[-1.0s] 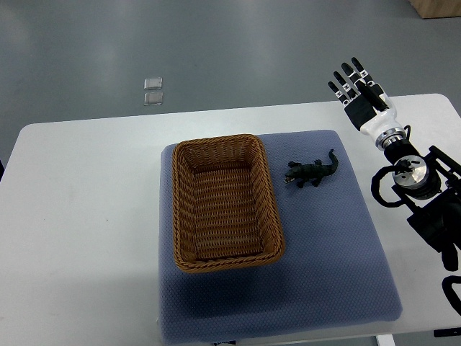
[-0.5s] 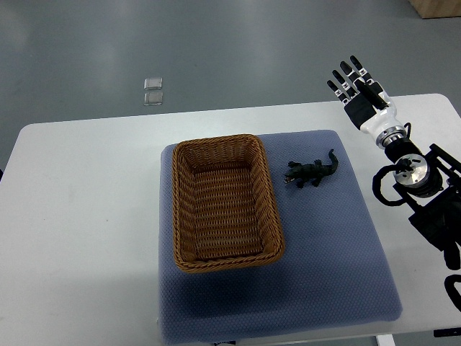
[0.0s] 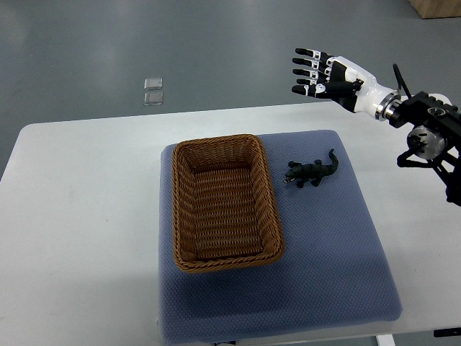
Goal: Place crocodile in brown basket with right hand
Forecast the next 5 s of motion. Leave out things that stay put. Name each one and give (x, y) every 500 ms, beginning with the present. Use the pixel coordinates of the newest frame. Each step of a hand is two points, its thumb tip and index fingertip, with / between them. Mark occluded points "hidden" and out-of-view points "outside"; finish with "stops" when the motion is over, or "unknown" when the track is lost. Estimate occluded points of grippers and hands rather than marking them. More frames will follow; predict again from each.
dark green toy crocodile: (312, 171) (312, 171) (312, 171) (312, 171) (312, 171) (310, 176) (313, 156) (273, 163) (232, 170) (203, 180) (212, 193)
right robot hand: (293, 89)/(297, 51) (307, 144)/(280, 106) (317, 168)/(287, 137) (315, 186)/(288, 152) (318, 191)/(291, 158) (315, 188)/(296, 172) (318, 169)/(300, 152) (279, 176)/(259, 159) (241, 183)/(219, 166) (213, 192)/(190, 175) (219, 198)/(196, 178)

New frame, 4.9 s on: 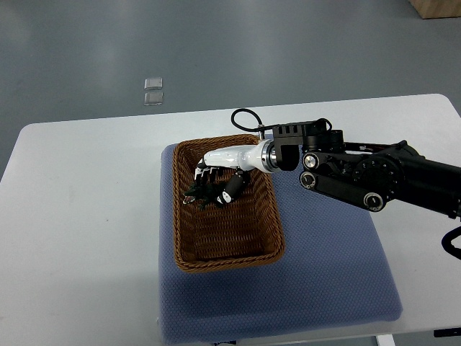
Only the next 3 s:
dark green toy crocodile: (211, 192) (218, 199) (221, 203) stops
right robot hand: (219, 202)/(197, 185) (221, 182)/(191, 149) (251, 155)/(224, 120) (301, 123)/(281, 95) (351, 91)/(338, 70) (362, 81)/(348, 60) (363, 79)/(347, 55)

